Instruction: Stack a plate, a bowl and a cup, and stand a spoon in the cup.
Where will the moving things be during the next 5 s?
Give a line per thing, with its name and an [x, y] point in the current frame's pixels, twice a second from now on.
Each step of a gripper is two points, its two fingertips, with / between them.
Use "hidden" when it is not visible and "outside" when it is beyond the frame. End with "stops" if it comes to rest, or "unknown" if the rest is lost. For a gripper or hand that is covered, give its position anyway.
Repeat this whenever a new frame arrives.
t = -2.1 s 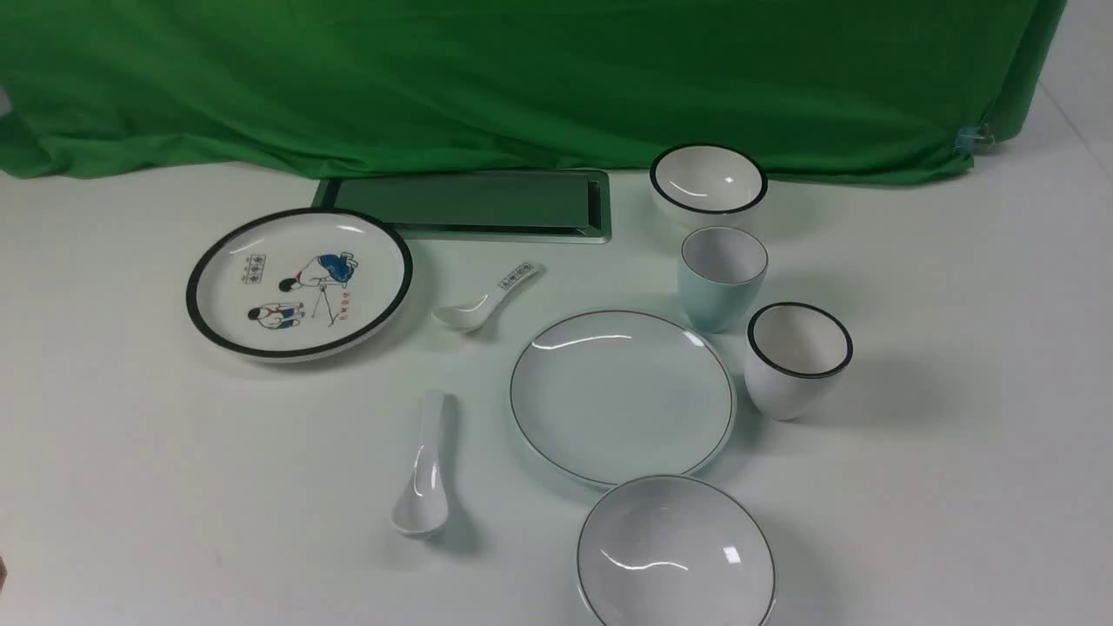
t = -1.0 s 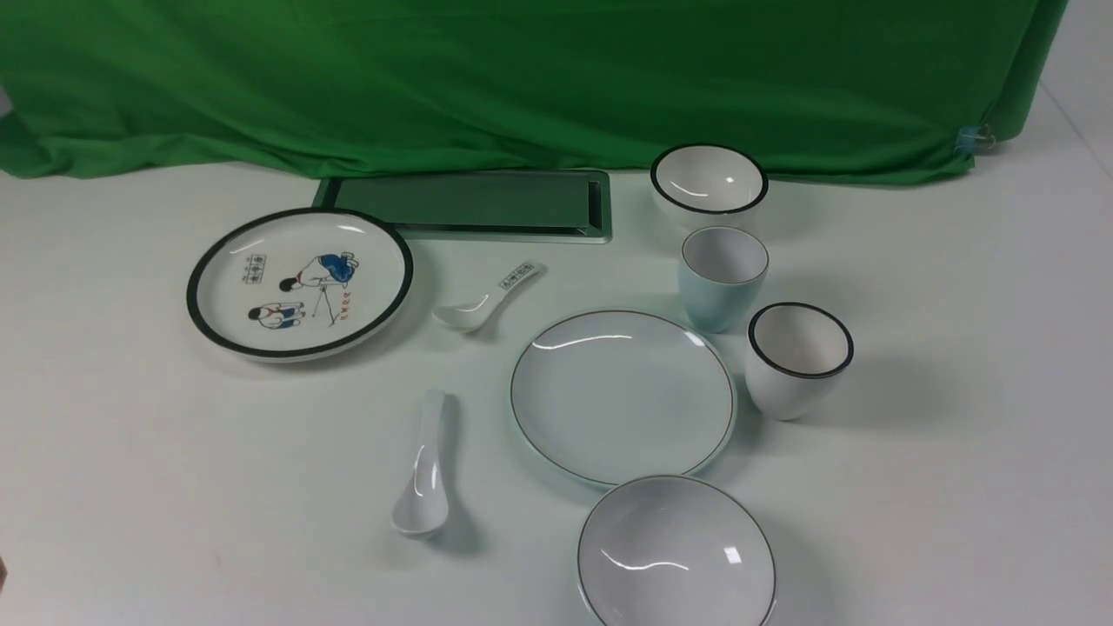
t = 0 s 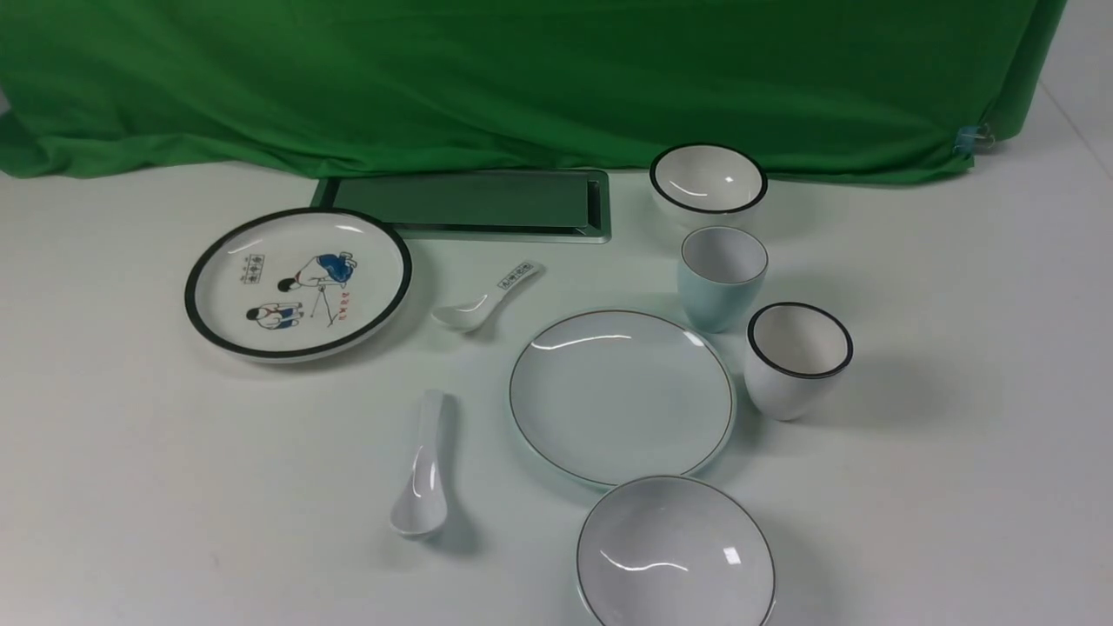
pale blue thin-rimmed bowl: [675, 560] [675, 560] [675, 560] [663, 546] [616, 466] [625, 377] stops
pale blue cup: [722, 278] [722, 278] [722, 278] [722, 278] [722, 278] [722, 278] [722, 278] [722, 278] [679, 269] [639, 297] [623, 365]
robot's left gripper: outside [72, 408]/[73, 408] [417, 522]/[418, 523] [408, 525]/[411, 529] [317, 463]/[320, 467] [292, 406]/[296, 409] [240, 370]/[244, 372] [222, 397]/[236, 400] [225, 369]/[259, 378] [261, 397]/[304, 407] [347, 435]/[388, 448]
robot's right gripper: outside outside [829, 546]/[855, 518] [703, 566]/[744, 541] [654, 374]/[662, 369] [670, 345]/[679, 341] [698, 213]/[759, 188] [723, 261]/[777, 246] [753, 171]/[762, 167] [639, 304]/[647, 299] [643, 342]/[666, 326]

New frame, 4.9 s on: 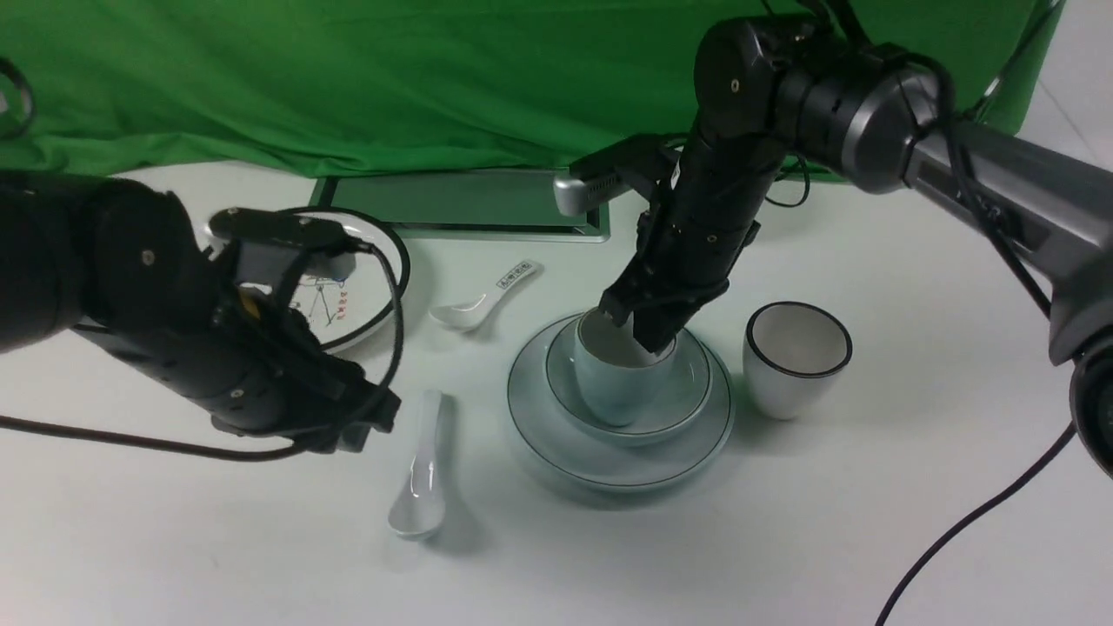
plain white ceramic spoon: [423, 469] [423, 469] [441, 415] [544, 205] [626, 253] [635, 307] stops
robot's left gripper: [320, 426]/[360, 437] [401, 394]/[467, 414] [432, 431]/[445, 435] [595, 119]/[611, 122] [646, 199]/[660, 204] [653, 249]/[690, 262] [422, 274]/[447, 287] [160, 389]/[160, 390] [71, 528]/[71, 528] stops
robot's right gripper: [642, 340]/[654, 331] [680, 189]/[730, 153] [808, 138]/[859, 97] [966, 263]/[1011, 215] [970, 374]/[1011, 326] [971, 383]/[1010, 336] [995, 259]/[1013, 242] [1107, 92]/[1109, 91] outside outside outside

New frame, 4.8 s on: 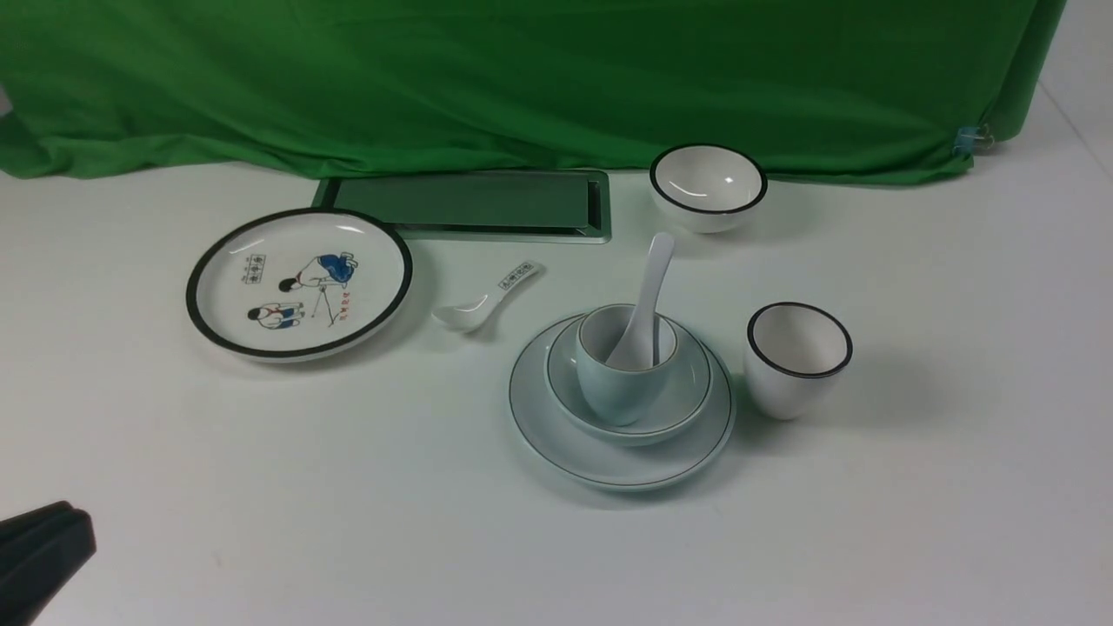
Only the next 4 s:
robot's left gripper: [71, 528]/[72, 529] [71, 529]/[72, 529] [70, 528]/[72, 529] [70, 528]/[71, 529] [70, 528]/[71, 529] [70, 528]/[71, 529] outside [24, 563]/[26, 563] [7, 566]/[9, 566]

